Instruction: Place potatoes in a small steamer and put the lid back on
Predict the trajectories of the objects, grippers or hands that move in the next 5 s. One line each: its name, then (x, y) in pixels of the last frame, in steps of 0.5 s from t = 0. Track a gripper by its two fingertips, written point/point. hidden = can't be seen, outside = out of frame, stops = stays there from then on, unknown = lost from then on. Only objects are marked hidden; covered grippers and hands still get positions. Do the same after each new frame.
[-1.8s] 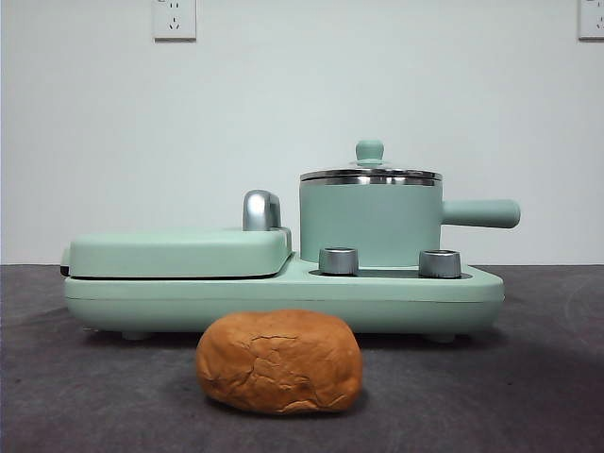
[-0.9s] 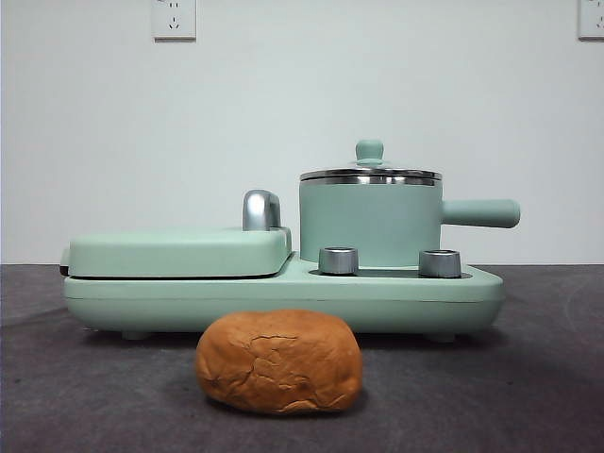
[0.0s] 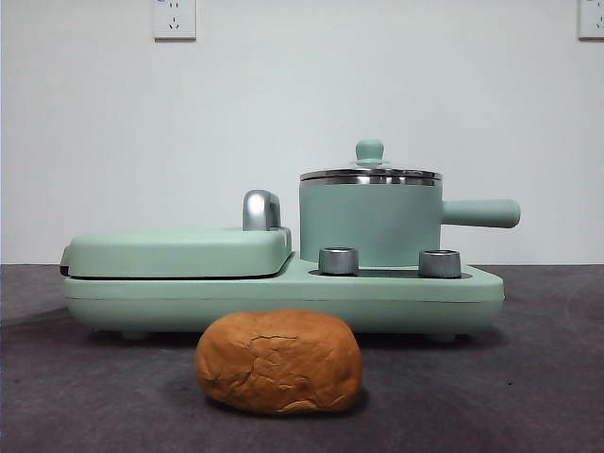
left gripper: outside (112, 8)/(117, 1) (149, 28)/(162, 19) (177, 44)/(197, 33) (211, 59)/(241, 47) (279, 94)/(313, 85) (333, 115)/(367, 108) (346, 138)/(381, 131) (354, 155)/(390, 149) (358, 159)/(390, 154) (361, 156)/(389, 152)
right gripper: outside (500, 14)/(507, 21) (497, 32)/(514, 40) (495, 47)/(521, 54) (495, 46)/(522, 56) (494, 45)/(522, 56) (493, 43)/(521, 54) (492, 43)/(520, 53) (492, 42)/(520, 53) (493, 44)/(522, 54) (495, 46)/(525, 55)

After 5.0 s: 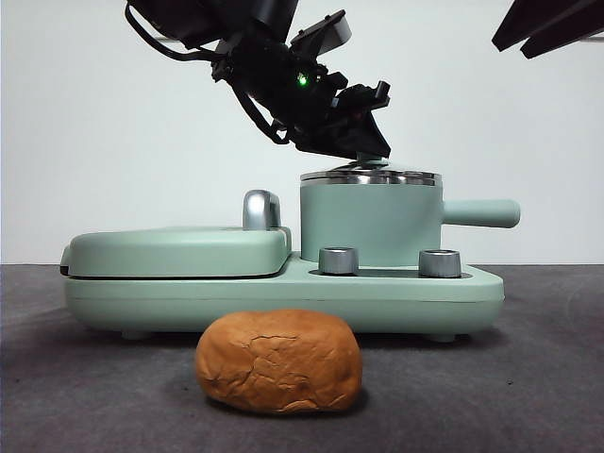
brown potato: (278, 361) (278, 361) (278, 361) (278, 361) (278, 361) (278, 361) (279, 364) (361, 205) (412, 87) (374, 113) (361, 168)
glass lid with green knob: (371, 167) (363, 138) (323, 121) (263, 78) (181, 56) (125, 42) (117, 35) stops
left gripper: (361, 158)/(389, 154) (355, 124)/(382, 119) (314, 104)/(344, 99) (253, 56)/(285, 49) (173, 27)/(208, 20) (118, 9)/(155, 4) (109, 2)/(146, 0) stops
right gripper: (495, 46)/(525, 55) (495, 46)/(525, 55) (492, 51)/(519, 61) (429, 80)/(450, 92) (352, 182)/(366, 187) (287, 300)/(310, 291) (274, 377)/(311, 357) (351, 205)/(398, 193) (398, 79)/(451, 74) (361, 107)/(405, 106) (349, 165)/(389, 162)

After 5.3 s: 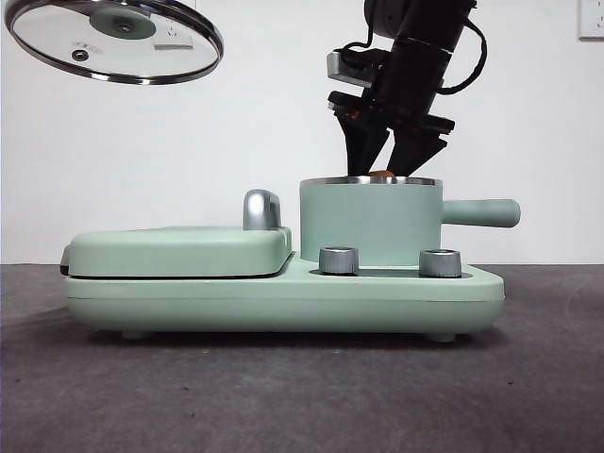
glass lid with green knob: (114, 39) (111, 43) (110, 45) (141, 31) (209, 51) (287, 110) (338, 128) (357, 139) (365, 157) (368, 164) (371, 165)
left gripper: (107, 5)/(144, 0) (102, 10)/(140, 3) (100, 14)/(137, 6) (109, 4)/(146, 0) outside (275, 90)/(308, 82) (328, 113)/(356, 106) (345, 127)/(373, 120) (356, 148)/(383, 142) (360, 156)/(387, 152) (362, 158)/(390, 153)
right gripper: (353, 191)/(391, 188) (349, 184)/(386, 184) (359, 95)/(404, 103) (426, 0)/(468, 18) (491, 0)/(520, 22) outside (543, 0)/(567, 6) (544, 0)/(569, 6) stops

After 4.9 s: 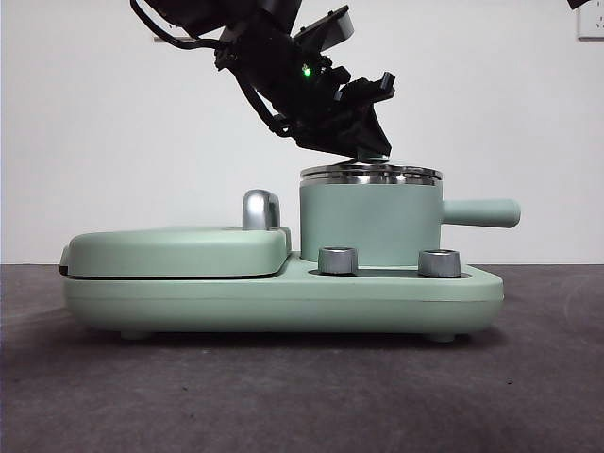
left gripper: (362, 158)/(390, 153) (362, 160)/(390, 155) (343, 151)/(385, 143) (270, 111)/(312, 84) (164, 117)/(208, 87) (83, 134)/(132, 99) (34, 153)/(88, 114) (44, 145)/(55, 134) (30, 112)/(38, 106) outside outside
right gripper: (546, 0)/(572, 8) (547, 0)/(573, 10) (555, 3)/(581, 17) (572, 20)/(602, 36) (554, 47)/(602, 72) (526, 84)/(590, 109) (505, 106)/(567, 130) (519, 102)/(533, 109) (521, 101)/(529, 107) (520, 100)/(528, 106) (516, 94)/(525, 101)

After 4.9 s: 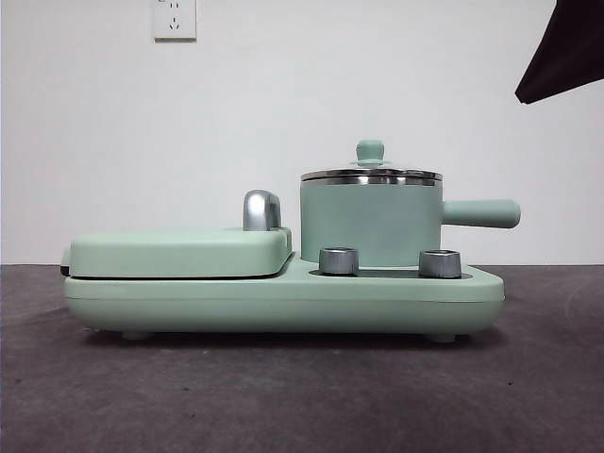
right gripper: (517, 95)/(526, 102) (543, 81)/(550, 88) (597, 67)/(602, 74) outside outside outside outside outside outside outside outside

